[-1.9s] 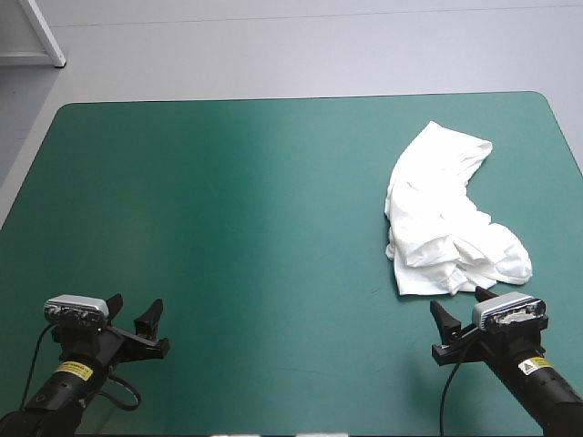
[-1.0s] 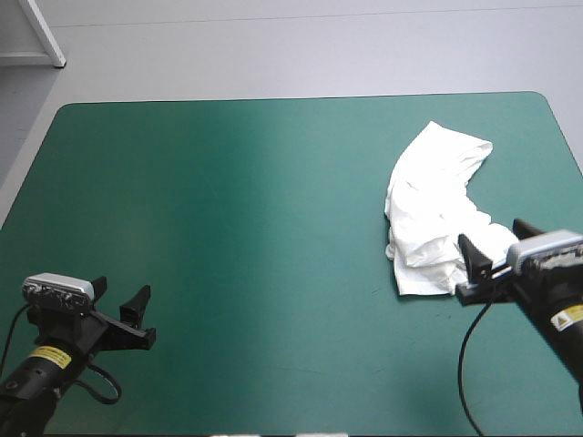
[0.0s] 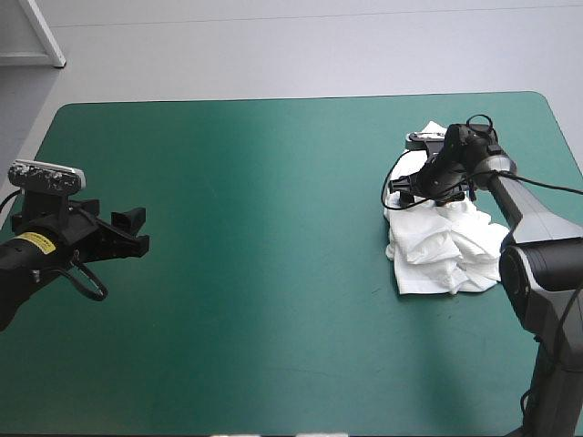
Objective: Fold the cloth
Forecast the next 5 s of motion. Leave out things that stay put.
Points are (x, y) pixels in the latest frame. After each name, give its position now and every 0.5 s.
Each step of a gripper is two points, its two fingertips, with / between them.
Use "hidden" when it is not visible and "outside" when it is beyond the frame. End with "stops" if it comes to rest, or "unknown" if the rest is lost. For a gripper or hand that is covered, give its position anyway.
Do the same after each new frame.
white t-shirt: (445, 221) (380, 228) (273, 280) (269, 282) (267, 283) (267, 283) (267, 283) (268, 283) (268, 282) (268, 280) (264, 273)
left gripper: (97, 200)/(143, 208) (92, 196)/(139, 205) (91, 192)/(138, 201) (90, 197)/(137, 206) (91, 211)/(136, 221) (114, 222)/(145, 238) (172, 210)/(169, 238) (178, 218)/(176, 238) (185, 226)/(184, 237) (186, 227)/(186, 232) (175, 212)/(175, 218)
right gripper: (438, 204)/(430, 188) (359, 211)/(356, 207) (255, 289)/(253, 282) (250, 271)/(238, 253) (294, 279)/(275, 252) (373, 339)/(354, 301) (380, 377)/(363, 340) (362, 372)/(350, 346) (344, 367)/(337, 353) (333, 353)/(331, 348) (343, 317)/(340, 312)

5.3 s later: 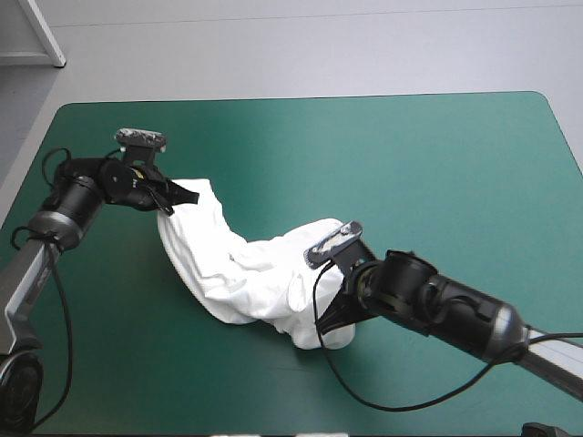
white t-shirt: (261, 269) (266, 179) (228, 164) (226, 211) (237, 229) (241, 232) stops
left gripper: (168, 202)/(169, 208) (60, 101)/(63, 108) outside (38, 102)/(42, 109) (75, 116)/(77, 123) (130, 138)/(130, 143) (184, 156)/(180, 164) (163, 130)/(153, 155) (143, 225)/(133, 256) (145, 263)/(137, 287) (150, 291)/(146, 305)
right gripper: (349, 293)/(347, 288) (441, 148)/(442, 139) (491, 84)/(496, 74) (446, 97)/(448, 89) (410, 116)/(409, 109) (393, 132)/(392, 126) (376, 148)/(373, 139) (397, 153)/(387, 124) (426, 219)/(414, 186) (419, 225)/(409, 201) (407, 222)/(401, 207)

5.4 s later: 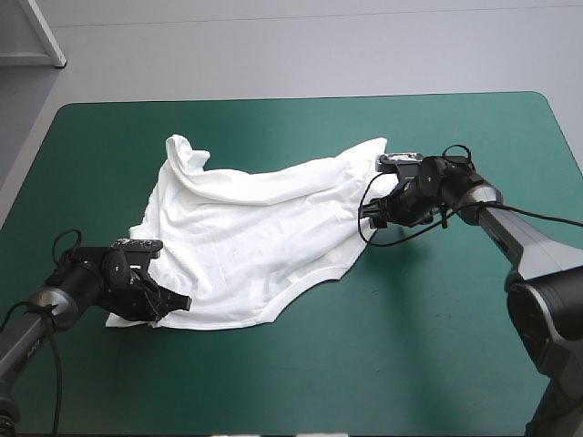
white t-shirt: (245, 231) (246, 194) (248, 156) (235, 122) (254, 145) (276, 198) (275, 241) (278, 244) stops
left gripper: (155, 315)/(153, 320) (106, 226)/(106, 232) (58, 137)/(60, 144) outside outside outside (120, 89)/(121, 95) (182, 117)/(175, 129) (191, 116)/(171, 141) (156, 123)/(142, 154) (131, 223)/(117, 259)
right gripper: (395, 218)/(393, 213) (401, 158)/(399, 152) (406, 97)/(406, 90) (435, 33)/(436, 25) outside outside (397, 79)/(396, 72) (364, 118)/(361, 107) (358, 131)/(352, 106) (398, 160)/(388, 129) (446, 272)/(431, 236)

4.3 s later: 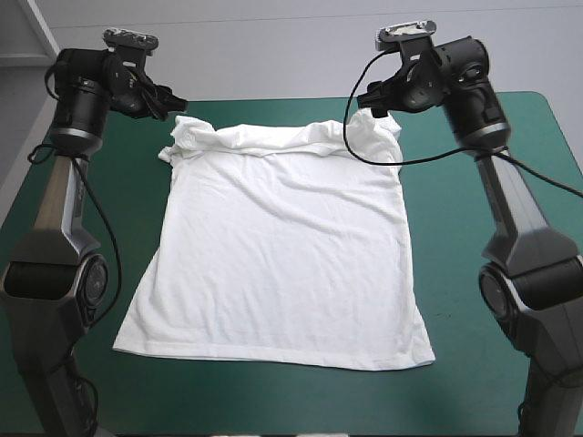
white t-shirt: (279, 247) (279, 247) (279, 247) (279, 247) (279, 247) (279, 247) (281, 245) (283, 237) (279, 176) (257, 139) (287, 129)
left gripper: (169, 90)/(155, 117) (133, 183)/(119, 219) (142, 303)/(128, 338) (141, 331)/(127, 357) (139, 342)/(137, 348) (139, 342)/(137, 348) (140, 340)/(138, 345) (139, 304)/(138, 309) (82, 171)/(82, 179) (28, 62)/(30, 70) outside
right gripper: (379, 116)/(370, 86) (433, 239)/(419, 205) (459, 316)/(444, 276) (457, 327)/(442, 288) (453, 340)/(437, 302) (422, 361)/(414, 332) (432, 350)/(428, 345) (429, 338)/(426, 333) (460, 209)/(459, 201) (497, 63)/(499, 54) outside

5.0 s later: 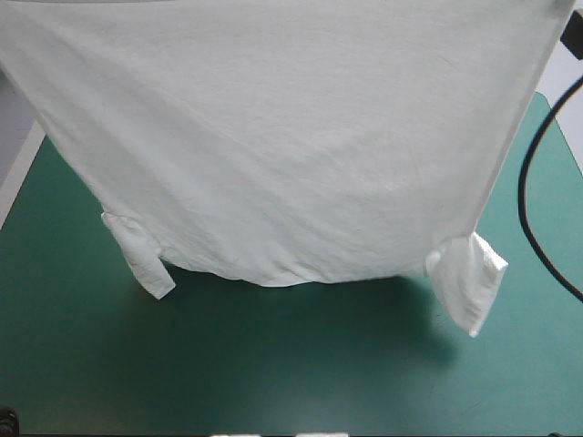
white t-shirt: (286, 127) (295, 154) (271, 147) (290, 58) (287, 126) (279, 150) (279, 199) (287, 251) (287, 263) stops
left gripper: outside outside outside outside (180, 106)/(180, 112) (159, 162)/(157, 167) (132, 265)/(129, 270) (124, 348)/(121, 353) (136, 376)/(132, 382) (144, 347)/(131, 381) (143, 247)/(130, 278)
right gripper: outside outside outside outside (376, 106)/(374, 101) (386, 151)/(384, 146) (428, 267)/(425, 261) (464, 380)/(460, 374) (458, 399)/(454, 393) (452, 380)/(436, 343) (457, 358)/(442, 320)

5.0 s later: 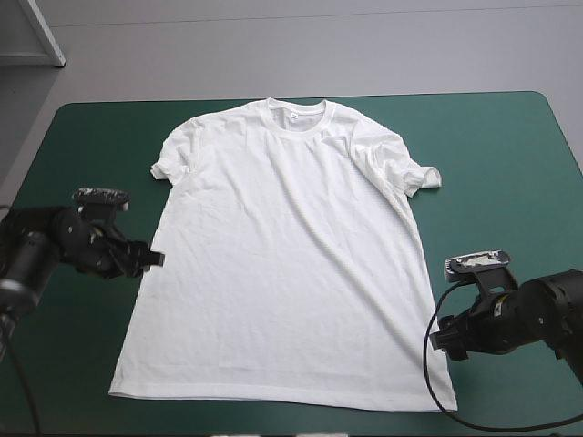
white t-shirt: (286, 264) (286, 264) (286, 264) (286, 264) (286, 264) (284, 221) (282, 154) (283, 125) (282, 128) (282, 87) (289, 174)
left gripper: (143, 245)/(130, 276) (170, 189)/(163, 214) (174, 182)/(177, 206) (173, 197)/(175, 206) (173, 200)/(174, 206) (147, 147)/(148, 153) (108, 65)/(108, 71) (83, 19)/(85, 26) (98, 17)/(100, 24) (113, 17)/(115, 24) (165, 133)/(164, 137)
right gripper: (457, 358)/(442, 320) (458, 359)/(443, 321) (449, 314)/(437, 279) (405, 235)/(398, 208) (400, 216)/(396, 205) (416, 163)/(414, 156) (439, 81)/(438, 74) (451, 37)/(452, 30) (434, 24)/(435, 17) (432, 28)/(432, 21) (404, 176)/(402, 170)

